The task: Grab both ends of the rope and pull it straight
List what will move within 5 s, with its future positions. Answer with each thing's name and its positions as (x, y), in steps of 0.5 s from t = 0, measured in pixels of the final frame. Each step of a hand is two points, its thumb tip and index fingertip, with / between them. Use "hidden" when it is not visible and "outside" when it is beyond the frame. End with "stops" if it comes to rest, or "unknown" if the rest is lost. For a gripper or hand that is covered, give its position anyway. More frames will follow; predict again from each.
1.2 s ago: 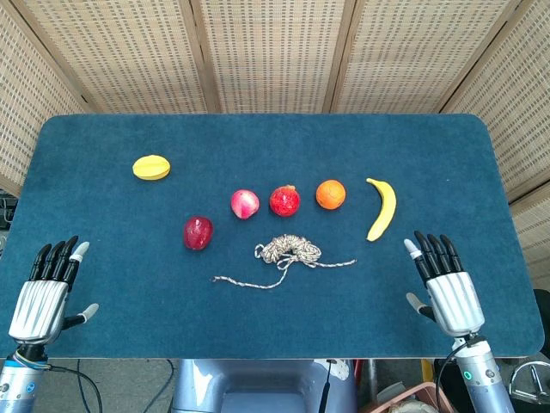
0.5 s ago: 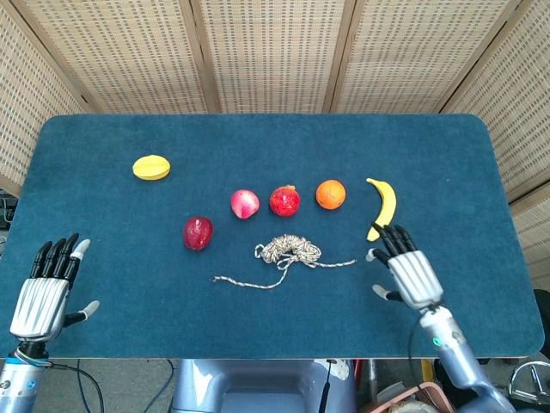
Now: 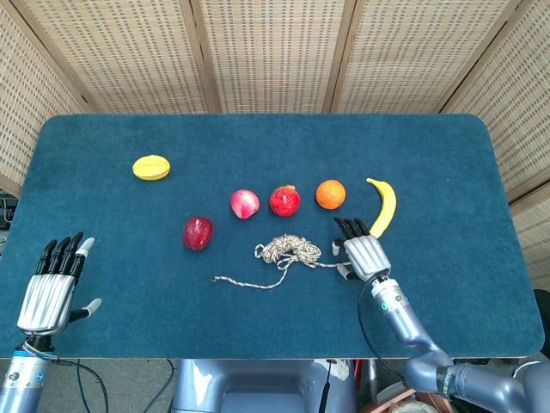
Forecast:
left robot hand: (100, 300)/(92, 239) (102, 299)/(96, 238) (104, 299)/(98, 239) (104, 299)/(99, 239) (105, 299)/(99, 239) (109, 301)/(106, 241) (135, 299)/(143, 242) (178, 289)/(188, 264) (210, 284)/(217, 272) (228, 285)/(235, 275) (233, 284)/(238, 277)
right robot hand: (339, 266)/(335, 253) (338, 266)/(336, 258) (342, 264)/(340, 259) (343, 264)/(341, 260) (342, 265)/(340, 261) (341, 264)/(340, 260) (346, 264)/(345, 260) stops

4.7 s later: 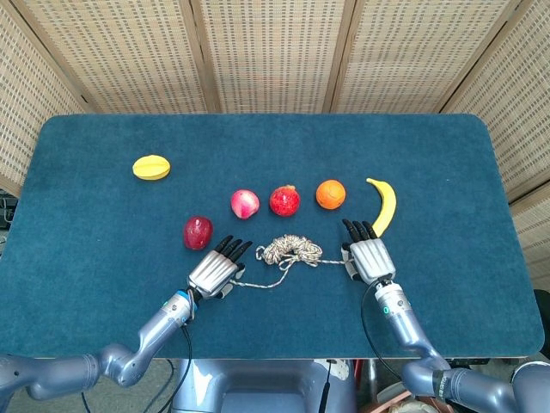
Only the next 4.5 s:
speckled rope bundle: (288, 255) (288, 255) (288, 255) (288, 255) (285, 252) (280, 251) (272, 247) (269, 245) (271, 249) (275, 258)
left robot hand: (231, 285)/(238, 276) (235, 283)/(239, 278) (237, 282)/(240, 278) (237, 282)/(240, 279) (206, 262)/(209, 258) (163, 239)/(166, 235) (135, 231)/(137, 227) (126, 230)/(128, 226) (125, 246)/(133, 213) (99, 268)/(98, 213)
right robot hand: (346, 263)/(345, 259) (347, 263)/(346, 258) (347, 262)/(346, 258) (347, 262)/(346, 257) (351, 257)/(350, 253) (359, 253)/(359, 249) (378, 249)/(378, 244) (392, 245)/(392, 241) (393, 257)/(392, 226) (403, 274)/(402, 223)

